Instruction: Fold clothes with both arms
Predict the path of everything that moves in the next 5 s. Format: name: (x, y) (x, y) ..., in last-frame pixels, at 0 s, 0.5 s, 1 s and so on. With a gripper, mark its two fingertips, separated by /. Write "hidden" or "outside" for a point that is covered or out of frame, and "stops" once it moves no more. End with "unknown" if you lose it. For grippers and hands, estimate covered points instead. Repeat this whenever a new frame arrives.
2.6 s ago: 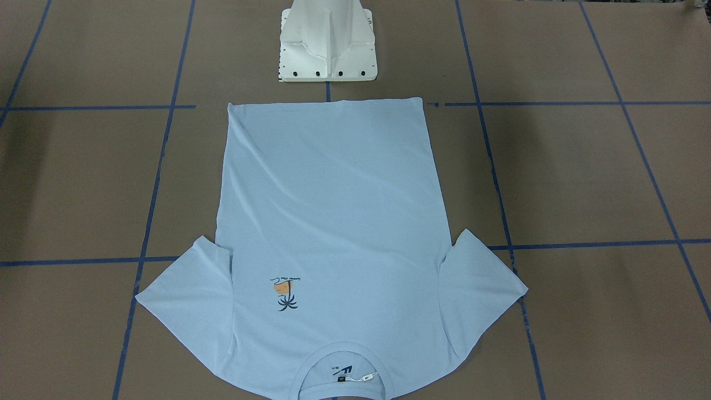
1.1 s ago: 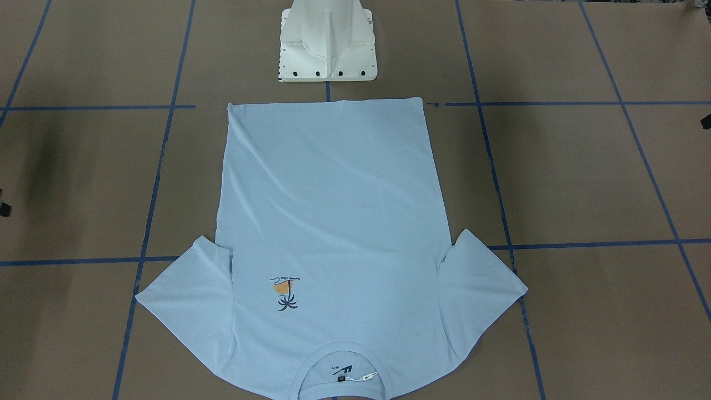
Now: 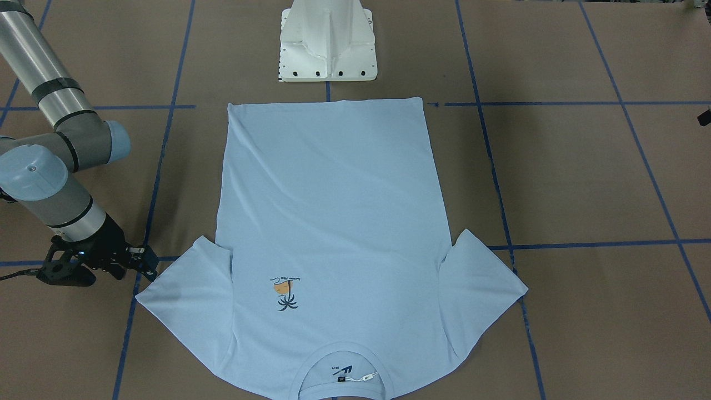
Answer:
robot's left gripper: outside/(702, 124) outside/(702, 124) outside/(702, 124) outside/(702, 123) outside/(701, 125) (676, 164)/(641, 147) (581, 227)/(544, 221) (552, 278)/(515, 282) (537, 284)/(507, 289) (526, 282)/(501, 285) (503, 288)/(499, 288)
robot's right gripper: (153, 282)/(124, 281) (155, 294)/(129, 293) (147, 296)/(147, 296) (234, 292)/(234, 292) (286, 294)/(283, 294) (296, 236)/(264, 239) (259, 180)/(220, 185) (229, 192)/(190, 193) (216, 199)/(177, 198) stops

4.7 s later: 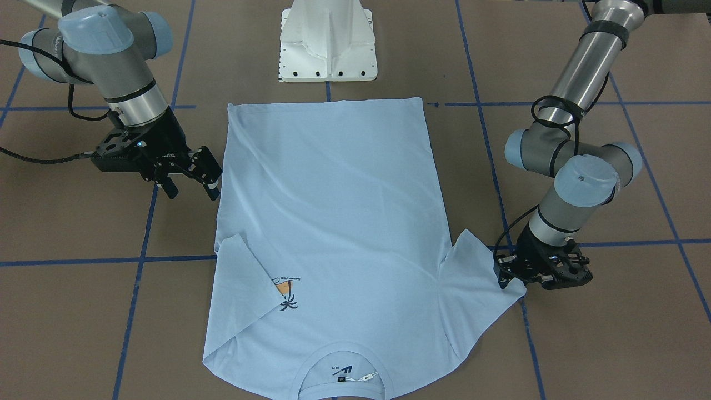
robot's left gripper: (521, 284)/(500, 286) (496, 289)/(496, 289) (440, 283)/(439, 283) (393, 270)/(380, 273) (389, 188)/(356, 187) (402, 145)/(370, 140) (404, 146)/(372, 142) (403, 145)/(372, 141) (399, 126)/(370, 126) (416, 89)/(385, 94) (425, 88)/(400, 94)
robot's right gripper: (216, 199)/(177, 198) (212, 202)/(174, 200) (210, 203)/(172, 201) (210, 204)/(172, 201) (222, 179)/(187, 175) (244, 124)/(216, 119) (245, 111)/(220, 105) (238, 112)/(227, 109) (231, 105)/(230, 105) (227, 100)/(227, 100) (227, 100)/(227, 100)

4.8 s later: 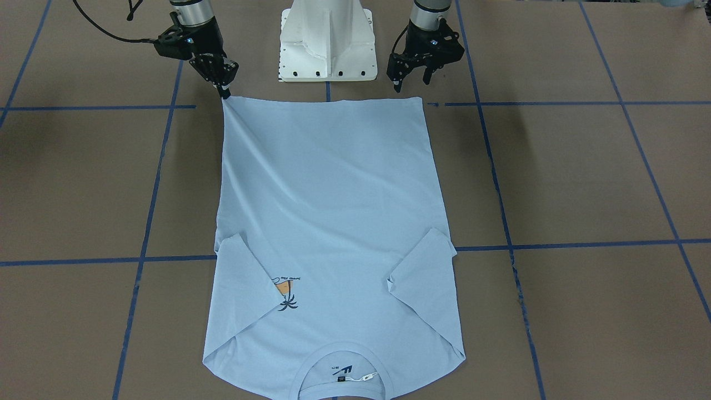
light blue t-shirt: (333, 254) (333, 254) (333, 254) (333, 254) (332, 251) (327, 239) (322, 227) (318, 223) (318, 253) (320, 270) (322, 276)
robot's left gripper: (425, 86)/(397, 92) (426, 93)/(403, 100) (425, 97)/(405, 103) (425, 100)/(407, 105) (425, 102)/(410, 107) (411, 103)/(410, 103) (397, 78)/(397, 78) (405, 59)/(405, 59) (416, 147)/(416, 147) (437, 248)/(436, 248) (454, 297)/(454, 297)
robot's right gripper: (227, 100)/(227, 100) (227, 101)/(226, 101) (226, 101)/(226, 101) (227, 101)/(226, 101) (226, 101)/(226, 101) (225, 101)/(225, 101) (215, 86)/(214, 86) (206, 70)/(206, 70) (206, 159)/(205, 159) (190, 278)/(189, 278) (194, 326)/(193, 326)

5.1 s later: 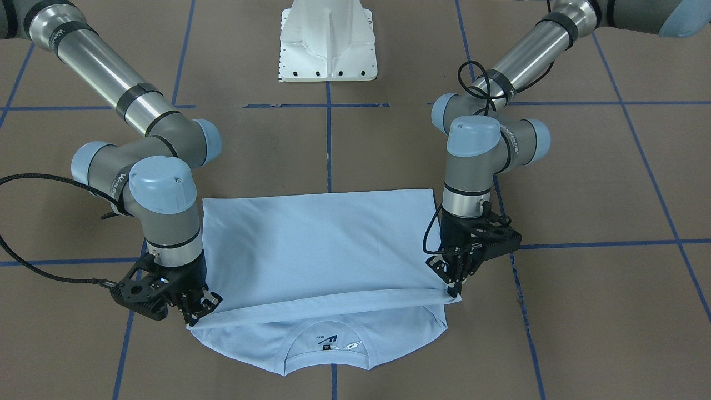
light blue t-shirt: (322, 277) (321, 279) (320, 280) (319, 281) (318, 281) (318, 281) (318, 281) (311, 274) (301, 261) (271, 203) (252, 166)
robot's left gripper: (456, 300)/(455, 300) (455, 304)/(451, 306) (448, 300)/(436, 302) (447, 294)/(434, 296) (448, 284)/(435, 286) (448, 283)/(436, 285) (450, 283)/(438, 285) (452, 283)/(440, 285) (450, 279)/(438, 281) (434, 233)/(421, 234) (404, 182)/(388, 183)
robot's right gripper: (195, 331)/(194, 330) (197, 337)/(196, 336) (185, 321)/(185, 321) (200, 306)/(186, 302) (215, 218)/(191, 208) (223, 203)/(201, 194) (215, 206)/(204, 201) (203, 202)/(202, 202) (195, 171)/(194, 171) (208, 76)/(208, 76) (228, 41)/(214, 39)

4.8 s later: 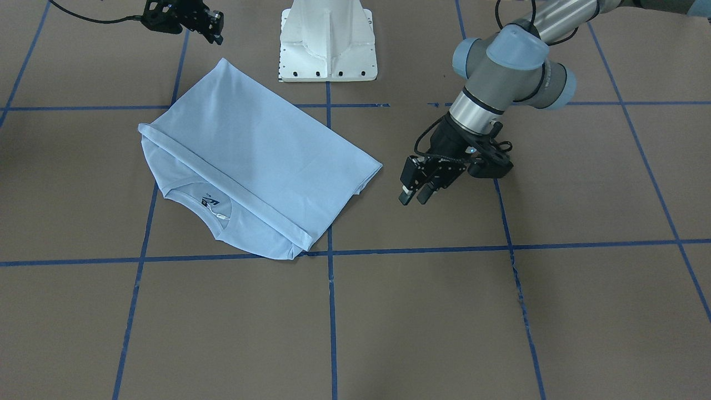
light blue t-shirt: (252, 166) (252, 166) (252, 166) (252, 166) (253, 166) (281, 192) (309, 217) (337, 243) stops
robot's left gripper: (418, 202)/(402, 202) (387, 156)/(371, 159) (378, 150)/(363, 154) (376, 156)/(363, 159) (371, 164)/(371, 164) (399, 198)/(399, 198) (417, 288)/(417, 288) (426, 332)/(417, 335) (442, 286)/(423, 289) (443, 274)/(424, 277) (438, 271)/(420, 274)
robot's right gripper: (220, 44)/(217, 44) (228, 52)/(203, 48) (216, 76)/(190, 70) (214, 81)/(188, 75) (214, 82)/(187, 76) (215, 83)/(188, 76) (221, 84)/(195, 79) (235, 93)/(209, 89) (275, 125)/(242, 124) (306, 146)/(270, 148) (292, 150)/(255, 154)

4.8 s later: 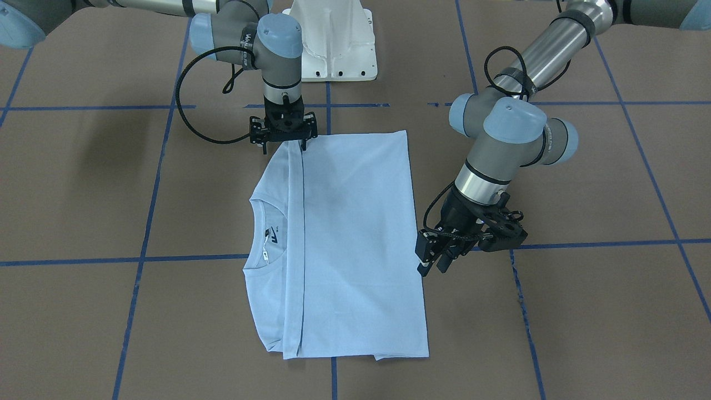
robot's left gripper: (439, 271)/(421, 274) (437, 270)/(419, 273) (433, 266)/(414, 268) (433, 261)/(415, 263) (434, 261)/(415, 263) (435, 260)/(416, 262) (437, 260)/(418, 262) (437, 260)/(419, 262) (437, 260)/(419, 262) (438, 260)/(419, 262) (437, 244)/(420, 246)
robot's right gripper: (303, 150)/(267, 154) (241, 147)/(203, 151) (240, 152)/(200, 155) (280, 149)/(244, 140) (299, 155)/(274, 140) (298, 158)/(278, 144) (297, 159)/(278, 145) (297, 159)/(278, 145) (293, 157)/(281, 148) (288, 153)/(287, 152) (282, 142)/(280, 141)

